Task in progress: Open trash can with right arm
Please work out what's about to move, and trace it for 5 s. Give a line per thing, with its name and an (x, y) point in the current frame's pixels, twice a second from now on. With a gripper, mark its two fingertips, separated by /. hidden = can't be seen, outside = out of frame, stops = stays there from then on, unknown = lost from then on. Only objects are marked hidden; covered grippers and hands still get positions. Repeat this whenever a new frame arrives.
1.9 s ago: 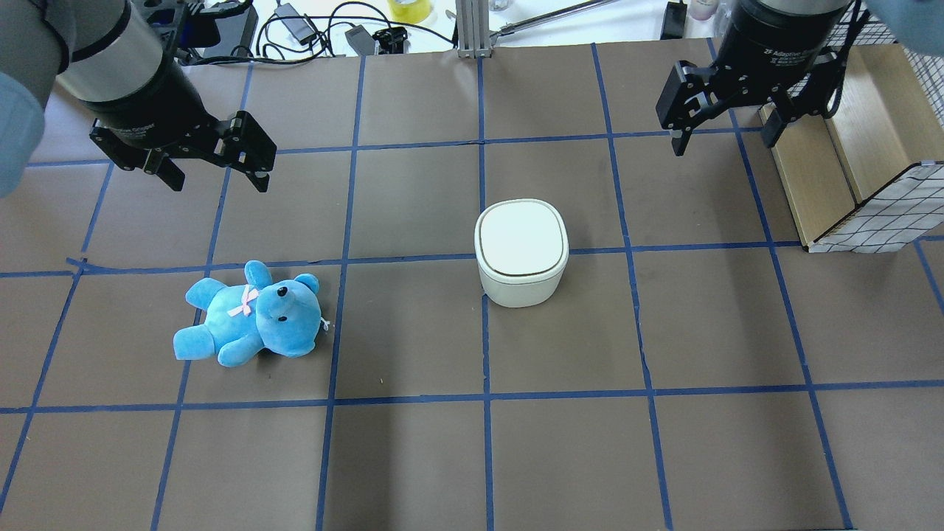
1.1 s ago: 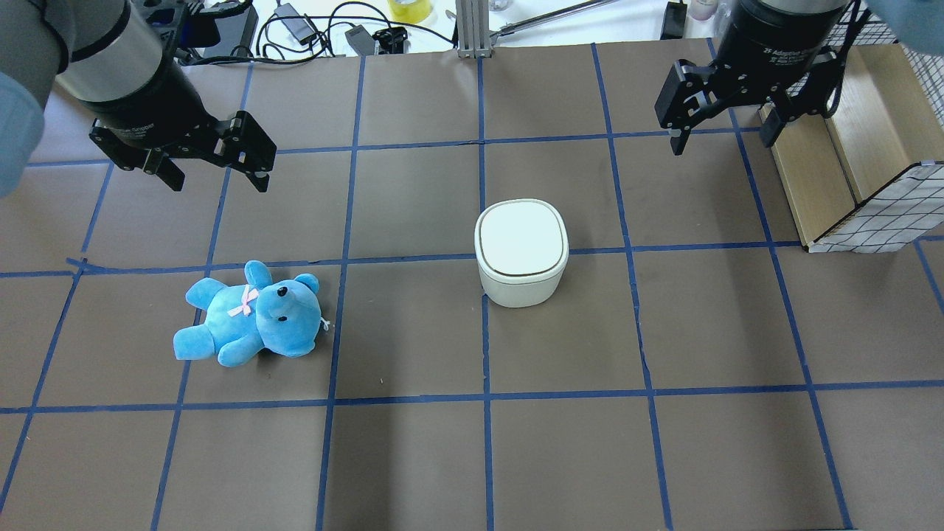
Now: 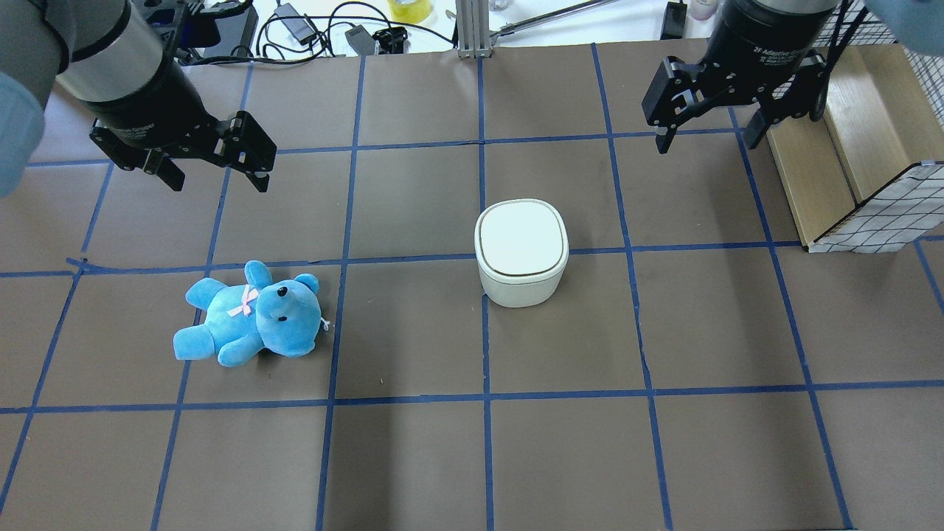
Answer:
robot's right gripper: (664, 146)/(745, 143) (605, 139)/(685, 147) (500, 167)/(575, 174) (494, 230)/(524, 232) (521, 233)/(522, 233) (550, 204)/(550, 204) (535, 212)/(535, 212) (516, 237)/(516, 237) (526, 243)/(526, 243) (533, 241)/(534, 241) (536, 244)/(536, 244)

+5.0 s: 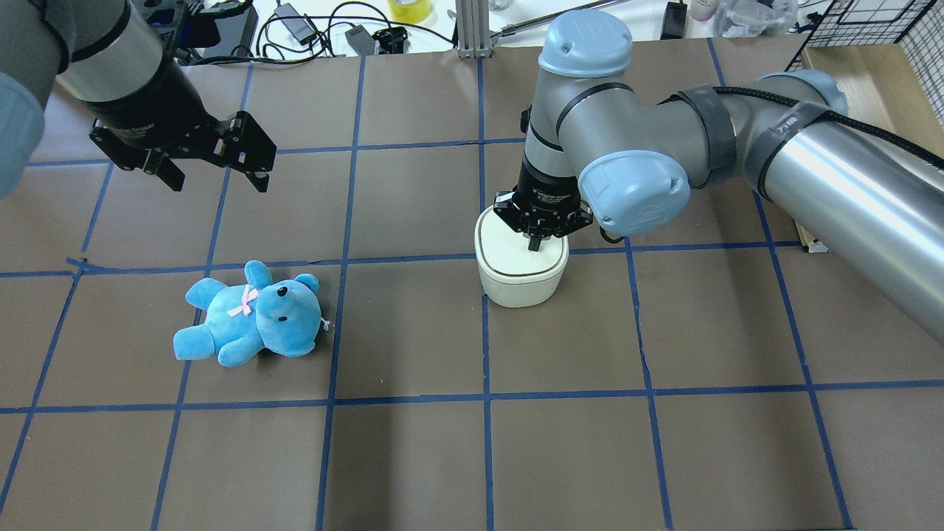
robot's right gripper: (536, 244)/(536, 244) (536, 247)/(537, 247) (537, 247)/(537, 247) (535, 225)/(535, 225) (552, 203)/(552, 203) (605, 132)/(631, 129) (665, 99)/(739, 83) (635, 106)/(709, 101) (634, 125)/(712, 124) (641, 129)/(720, 127) (646, 135)/(726, 133)

